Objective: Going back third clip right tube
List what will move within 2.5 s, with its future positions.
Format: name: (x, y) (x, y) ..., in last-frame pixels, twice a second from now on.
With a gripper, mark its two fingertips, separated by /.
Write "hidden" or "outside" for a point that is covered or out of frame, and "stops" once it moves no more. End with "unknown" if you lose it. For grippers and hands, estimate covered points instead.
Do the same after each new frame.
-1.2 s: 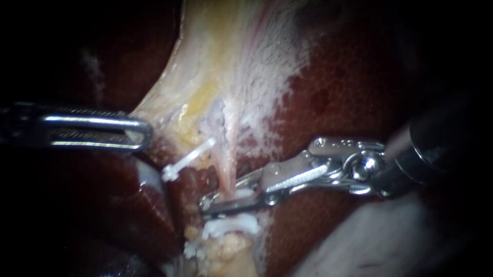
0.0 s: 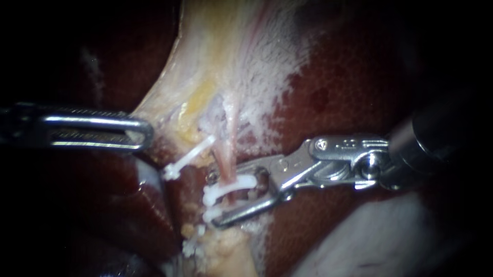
gallbladder: (205, 75) (205, 75) (205, 75) (207, 75) (211, 75) (217, 75)
white surgical clip: (230, 187) (230, 186) (230, 186) (232, 184) (237, 180) (240, 181)
white surgical clip: (188, 158) (188, 158) (187, 158) (193, 157) (209, 155) (223, 157)
left gripper: (151, 130)/(150, 142) (150, 130)/(150, 142) (150, 129)/(149, 142) (156, 131)/(155, 144) (171, 135)/(171, 148) (186, 139)/(186, 153)
right gripper: (213, 174)/(213, 223) (241, 158)/(243, 210) (269, 143)/(272, 196) (288, 135)/(292, 190) (293, 138)/(298, 194) (295, 141)/(300, 198)

